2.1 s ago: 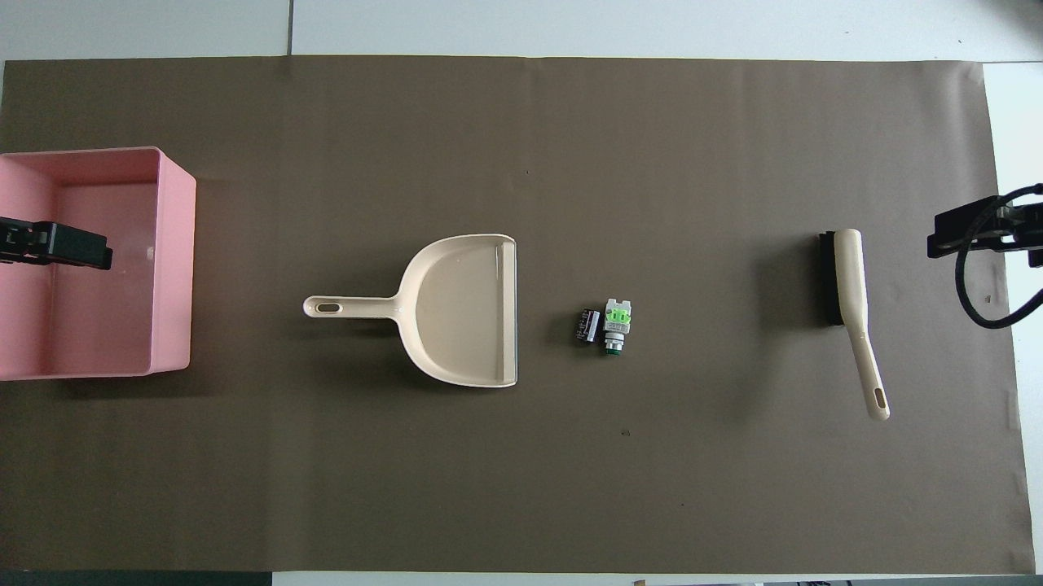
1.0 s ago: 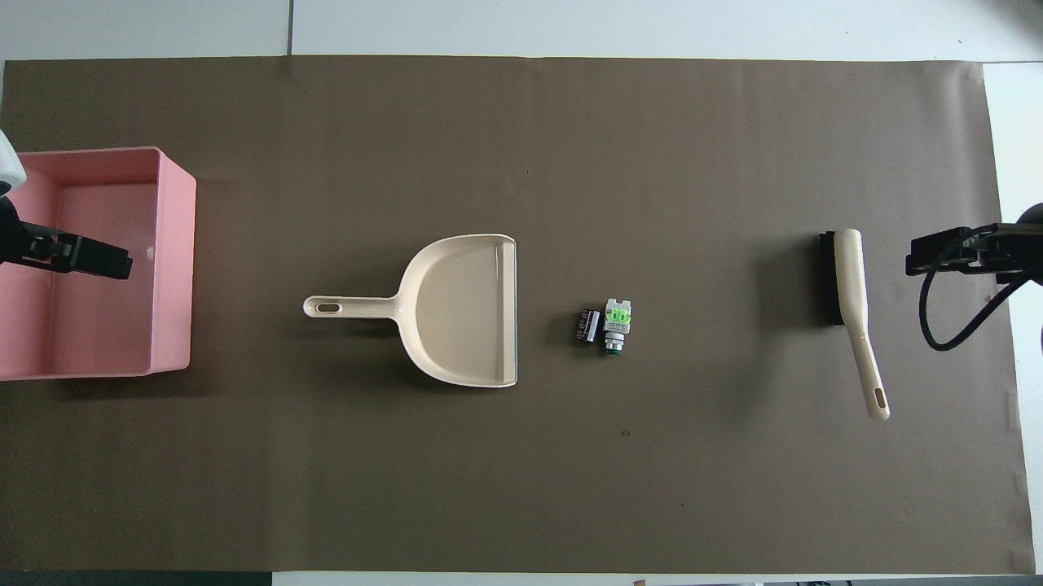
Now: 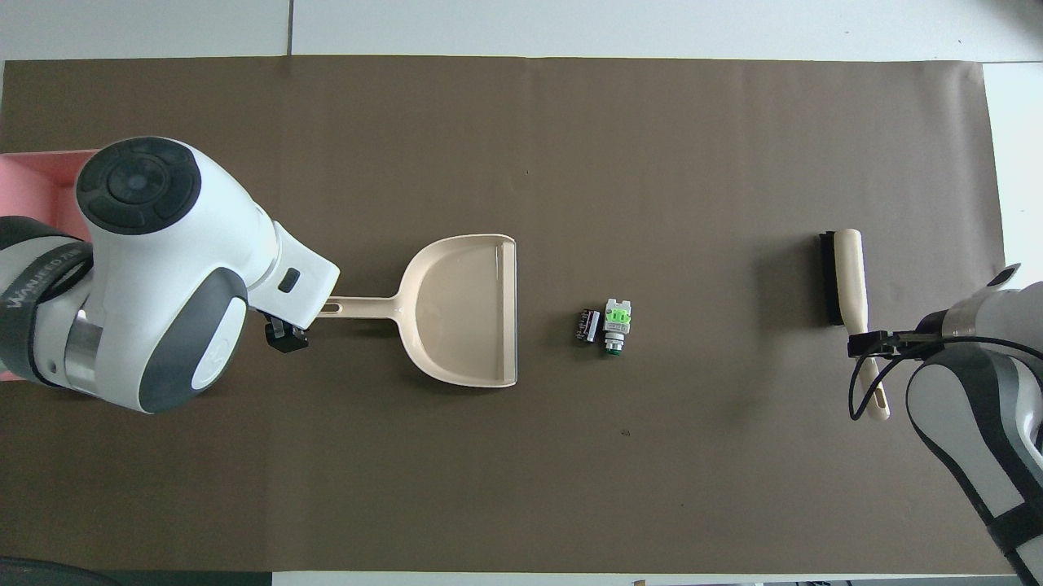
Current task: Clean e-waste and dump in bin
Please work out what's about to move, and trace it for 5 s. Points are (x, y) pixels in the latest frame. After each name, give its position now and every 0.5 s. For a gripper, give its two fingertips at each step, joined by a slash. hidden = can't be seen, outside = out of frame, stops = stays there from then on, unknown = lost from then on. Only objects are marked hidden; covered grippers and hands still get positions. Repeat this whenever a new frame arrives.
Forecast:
beige dustpan: (437, 309) (437, 309) (437, 309) (437, 308) (439, 306) (444, 306) (473, 309) (477, 314) (479, 317) (477, 314) (473, 305)
beige hand brush with black bristles: (852, 314) (852, 314) (853, 314) (854, 311) (840, 306) (750, 327) (665, 378) (633, 380) (583, 379) (540, 374) (567, 363)
green and grey push-button switch: (616, 326) (616, 326) (616, 326) (616, 326) (616, 326) (616, 326) (616, 326) (603, 327) (593, 327) hidden (504, 303)
robot's left gripper: (291, 324)/(273, 260) (354, 340)/(342, 285) (378, 339)/(367, 287) (385, 338)/(375, 295) (377, 328)/(372, 308) (382, 324)/(379, 303) (418, 321)/(416, 300) (420, 324)/(418, 303) (423, 331)/(422, 310) (422, 331)/(422, 310) (418, 318)/(418, 297)
robot's right gripper: (916, 350)/(854, 348) (902, 359)/(843, 359) (888, 361)/(846, 361) (870, 362)/(853, 362) (862, 347)/(844, 346) (765, 385)/(746, 385) (676, 432)/(658, 431) (654, 426)/(638, 425) (586, 429)/(570, 428) (533, 417)/(516, 414) (560, 417)/(542, 415)

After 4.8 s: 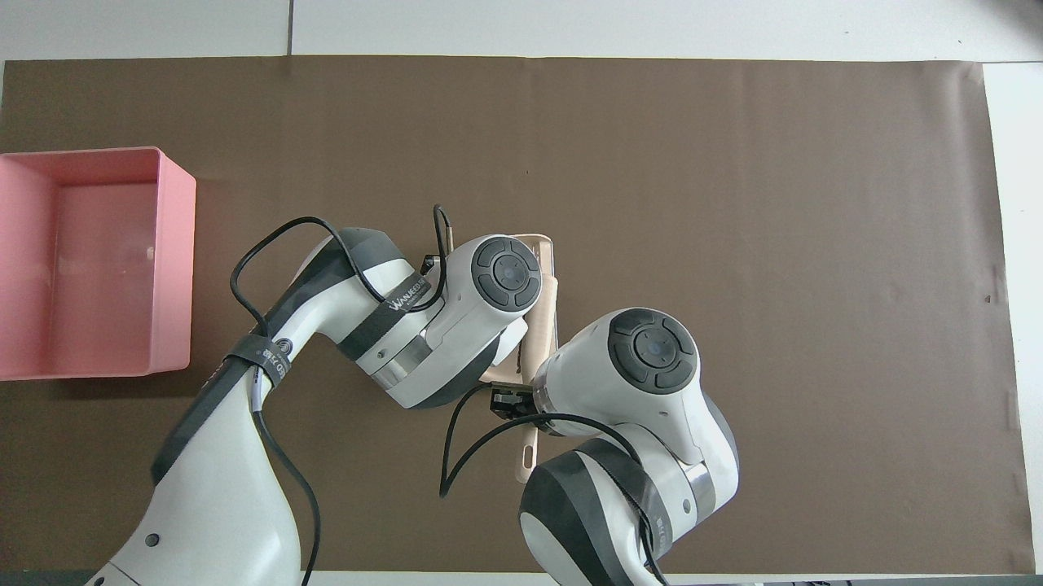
beige dustpan: (474, 309) (463, 295) (409, 259) (281, 227) (128, 214) (22, 237) (10, 248) (14, 254) (16, 257) (6, 245) (12, 229)
beige hand brush with black bristles: (538, 370) (619, 351) (761, 316) (830, 314) (847, 316) stops
small black capacitor: hidden hidden (390, 261) (270, 230) (122, 220) (2, 241) hidden hidden (124, 271) (150, 276) (152, 278)
green and grey push-button switch: hidden (495, 296) (439, 261) (315, 230) (155, 225) (27, 252) (5, 260) (39, 259) (138, 256) (151, 258) (152, 259)
robot's left gripper: (420, 322)/(420, 302) (408, 310)/(407, 289) (347, 277)/(345, 256) (225, 248)/(224, 226) (55, 239)/(54, 215) outside outside outside outside outside outside
robot's right gripper: (536, 419)/(519, 416) (621, 408)/(603, 405) (773, 370)/(753, 368) (844, 365)/(826, 364) (867, 364)/(850, 364) (872, 364)/(856, 365) (881, 362)/(857, 363) (899, 363)/(849, 365) (961, 306)/(888, 305) outside/(962, 249) outside/(976, 233)

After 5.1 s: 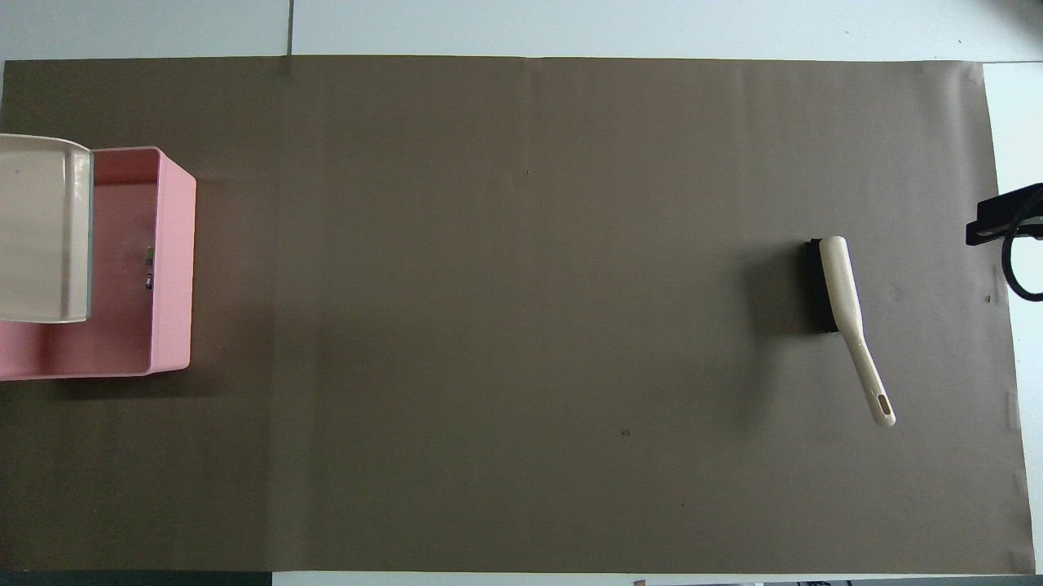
beige dustpan: (13, 228) (90, 238) (263, 267) (397, 296) (430, 306) stops
robot's left gripper: outside outside (190, 273)/(194, 250) (339, 302)/(341, 281) (370, 313)/(371, 287) (312, 316)/(296, 260) (228, 313)/(172, 275) (123, 274)/(50, 260) (93, 253)/(9, 251) (89, 269)/(4, 269) (94, 269)/(9, 269)
robot's right gripper: outside/(976, 233) outside/(958, 243) outside/(959, 242) outside/(961, 237) (1030, 242)/(933, 234) (1028, 243)/(931, 235) (1030, 255)/(934, 246) stops

